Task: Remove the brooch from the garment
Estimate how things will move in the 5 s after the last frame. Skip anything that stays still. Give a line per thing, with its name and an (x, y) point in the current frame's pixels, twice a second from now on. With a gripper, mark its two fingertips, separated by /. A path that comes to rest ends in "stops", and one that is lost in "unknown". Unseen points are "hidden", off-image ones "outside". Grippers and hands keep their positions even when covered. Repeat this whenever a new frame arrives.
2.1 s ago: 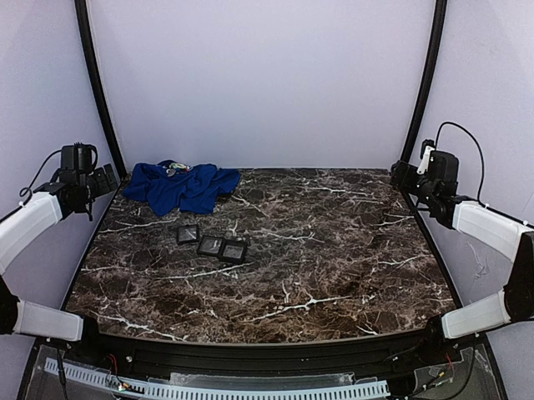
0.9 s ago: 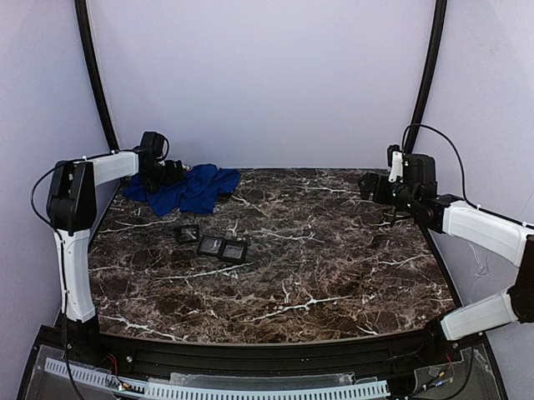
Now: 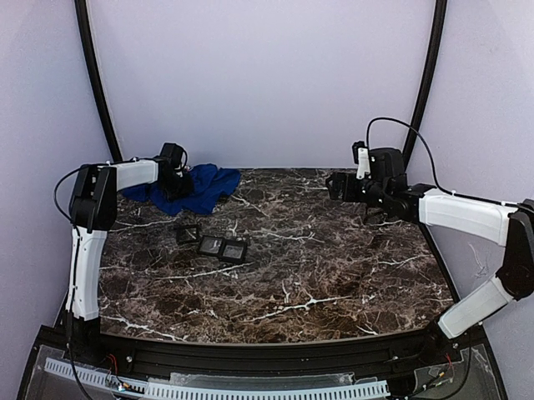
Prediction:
blue printed shirt: (184, 188) (187, 165) (207, 167) (216, 166) (225, 164) (274, 158) (324, 183) (310, 241) (307, 246) (304, 252) (302, 255)
left gripper: (188, 188)/(189, 192) (184, 119)/(184, 123) (198, 108)/(198, 112) (214, 105)/(213, 110) (223, 101)/(222, 105) (253, 108)/(252, 113) (275, 151)/(276, 158) (253, 209)/(257, 220) (263, 214)/(266, 225) (272, 220)/(276, 231) (283, 228)/(286, 239)
right gripper: (329, 177)/(330, 198) (275, 177)/(282, 196) (261, 163)/(275, 182) (246, 161)/(259, 178) (252, 153)/(257, 165) (311, 119)/(309, 129) (340, 134)/(339, 143) (300, 213)/(302, 225) (304, 223)/(307, 234) (309, 232)/(312, 244) (318, 237)/(320, 251)

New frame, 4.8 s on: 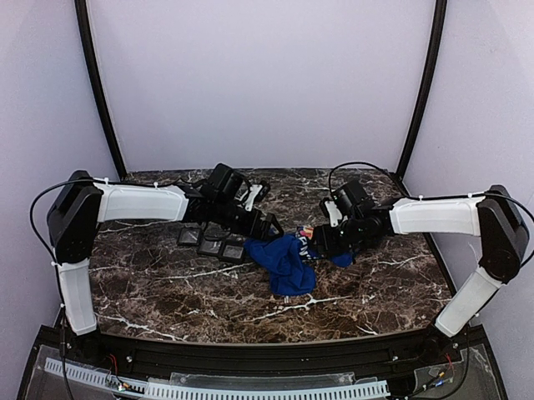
blue printed shirt: (302, 255) (302, 255) (306, 256) (308, 257) (303, 261) (298, 266) (294, 271) (294, 271) (293, 268) (295, 265) (295, 263)
round white brooch: hidden (300, 234) (300, 234) (299, 232) (294, 237) (290, 245) (286, 253) (285, 253) (288, 244) (293, 237) (296, 230)
left gripper: (278, 223)/(282, 234) (291, 236)/(291, 246) (286, 254)/(284, 262) (283, 254)/(279, 262) (280, 254)/(277, 260) (278, 258)/(276, 263) (276, 262)/(275, 266) (275, 260)/(274, 264) (279, 244)/(278, 248) (285, 235)/(284, 238) (287, 229)/(286, 232)
right gripper: (312, 238)/(315, 250) (327, 234)/(328, 252) (332, 225)/(339, 249) (323, 224)/(333, 248) (315, 231)/(327, 254) (315, 235)/(328, 259) (315, 239)/(329, 264) (314, 244)/(326, 267) (310, 246)/(322, 267) (306, 242)/(321, 264) (296, 245)/(311, 268)

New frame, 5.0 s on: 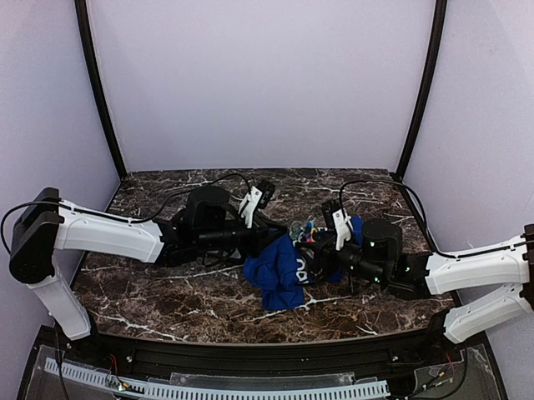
left gripper: (287, 228)/(286, 232) (285, 229)/(284, 232) (282, 232)/(281, 236) (282, 233)/(281, 237) (281, 235)/(280, 238) (279, 238)/(278, 242) (279, 243)/(278, 247) (276, 241)/(279, 248) (270, 230)/(279, 245) (272, 225)/(284, 244) (282, 232)/(291, 247)
right gripper: (295, 245)/(310, 268) (287, 243)/(303, 266) (285, 239)/(294, 265) (288, 235)/(295, 262) (286, 236)/(295, 264) (284, 239)/(300, 263) (285, 247)/(298, 266) (289, 248)/(298, 262) (295, 242)/(299, 251) (299, 235)/(301, 241) (299, 236)/(301, 240)

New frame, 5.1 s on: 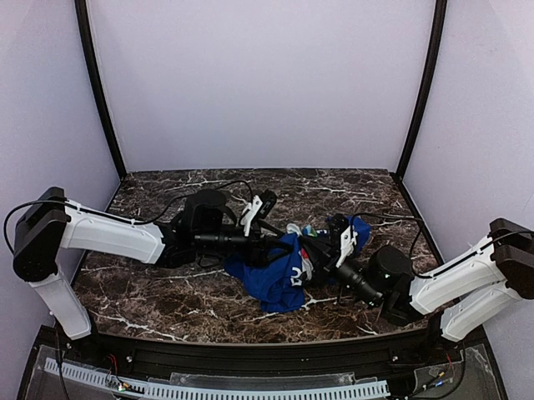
blue printed shirt: (289, 263) (289, 264) (285, 266) (281, 269) (279, 270) (280, 270) (282, 269) (281, 271) (278, 277) stops
round white brooch: (293, 228) (294, 230) (288, 235) hidden hidden hidden (282, 241) (285, 237) stops
left gripper: (285, 234)/(293, 248) (289, 240)/(291, 245) (279, 241)/(279, 246) (276, 247)/(275, 251) (275, 250)/(274, 254) (275, 249)/(275, 255) (274, 243)/(279, 257) (272, 232)/(280, 252) (278, 236)/(283, 251) (280, 239)/(284, 249) (281, 240)/(282, 245)
right gripper: (299, 237)/(300, 241) (299, 238)/(300, 242) (302, 233)/(290, 247) (297, 237)/(286, 249) (291, 238)/(281, 248) (286, 239)/(279, 245) (285, 239)/(285, 244) (289, 237)/(289, 241) stops

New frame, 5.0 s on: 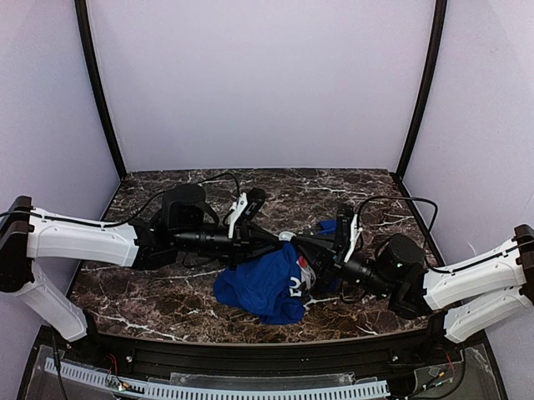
round white brooch: (287, 237) (290, 240) (286, 251) (285, 258) (284, 259) (284, 259) (283, 259) (281, 257) (278, 255) (276, 253) (275, 252)
left gripper: (281, 240)/(282, 245) (282, 245)/(282, 248) (276, 256)/(276, 259) (275, 263)/(275, 266) (275, 264)/(275, 267) (275, 264)/(275, 267) (275, 264)/(275, 267) (273, 262)/(273, 266) (270, 260)/(270, 264) (269, 258)/(269, 261) (268, 257)/(268, 260)
right gripper: (293, 237)/(292, 240) (301, 234)/(293, 249) (303, 238)/(293, 259) (296, 247)/(292, 264) (292, 251)/(290, 264) (290, 254)/(288, 263) (288, 256)/(286, 261) (286, 256)/(283, 259) (282, 254)/(281, 257) (279, 251)/(278, 255) (278, 250)/(277, 254)

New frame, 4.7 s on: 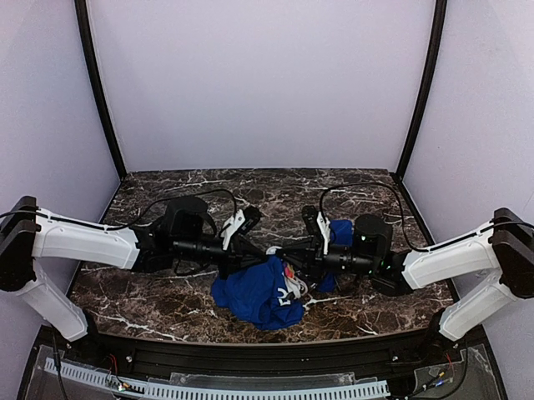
round white brooch: (275, 252) (275, 252) (278, 255) (280, 258) (280, 258) (279, 258) (280, 256) (282, 254) (286, 253) (288, 252) (283, 254)
left gripper: (268, 257)/(268, 260) (268, 257)/(268, 261) (270, 261)/(270, 264) (271, 264)/(271, 267) (271, 265)/(271, 268) (271, 266)/(271, 269) (272, 264)/(272, 269) (271, 261)/(272, 267) (266, 255)/(270, 271) (264, 249)/(269, 271) (271, 248)/(271, 265)
right gripper: (278, 250)/(277, 253) (278, 251)/(277, 254) (287, 244)/(284, 253) (291, 247)/(286, 259) (290, 252)/(285, 262) (287, 255)/(285, 260) (286, 254)/(286, 257) (289, 251)/(288, 255) (292, 250)/(292, 253) (295, 248)/(294, 252) (291, 251)/(290, 255)

